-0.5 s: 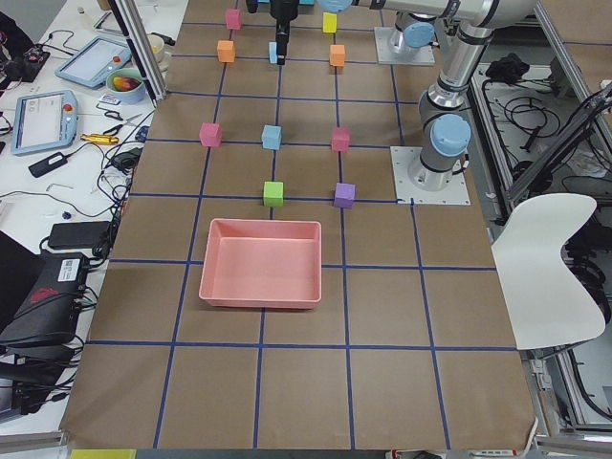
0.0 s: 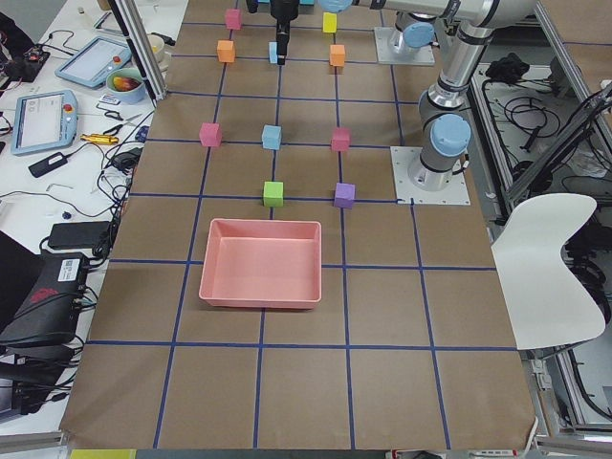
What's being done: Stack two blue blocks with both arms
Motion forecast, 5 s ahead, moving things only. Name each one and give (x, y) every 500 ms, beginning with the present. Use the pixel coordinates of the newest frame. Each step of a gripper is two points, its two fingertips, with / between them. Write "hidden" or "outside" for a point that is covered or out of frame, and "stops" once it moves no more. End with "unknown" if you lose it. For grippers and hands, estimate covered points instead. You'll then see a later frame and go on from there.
right gripper: (281, 65)/(281, 53) (281, 65)/(281, 53) (281, 65)/(281, 53) (281, 65)/(281, 53) (279, 81)/(279, 68) (274, 103)/(274, 91) (270, 126)/(269, 114) (269, 140)/(267, 128) stops
left gripper: outside outside outside (268, 32)/(268, 23) (273, 46)/(273, 37) (269, 47)/(269, 39) (264, 47)/(264, 39) (261, 54)/(260, 46) (259, 70)/(259, 62) (258, 86)/(257, 78) (260, 94)/(259, 85)

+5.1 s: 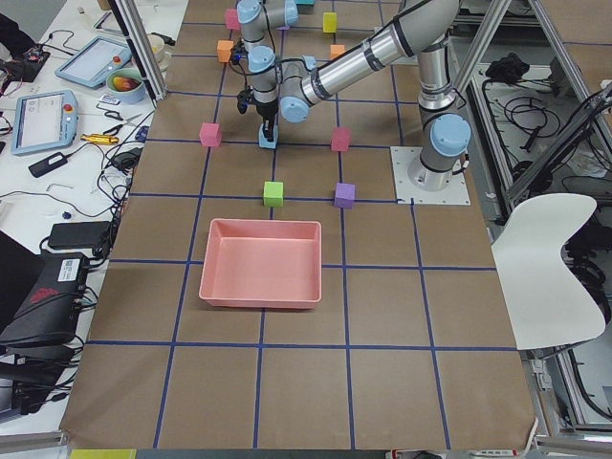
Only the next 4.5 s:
light blue block: (268, 137) (264, 131) (260, 123) (255, 102) (257, 93) (258, 85) (259, 79) stops
right gripper: (269, 142)/(268, 132) (265, 136)/(264, 126) (261, 128)/(260, 119) (256, 106)/(255, 96) (258, 97)/(257, 88) (260, 89)/(258, 80) (261, 84)/(259, 74) (262, 85)/(260, 74) (261, 84)/(259, 72) (257, 78)/(255, 66)
left gripper: (260, 95)/(259, 86) (258, 81)/(257, 72) (256, 67)/(255, 57) (255, 47)/(254, 38) outside outside outside outside outside outside

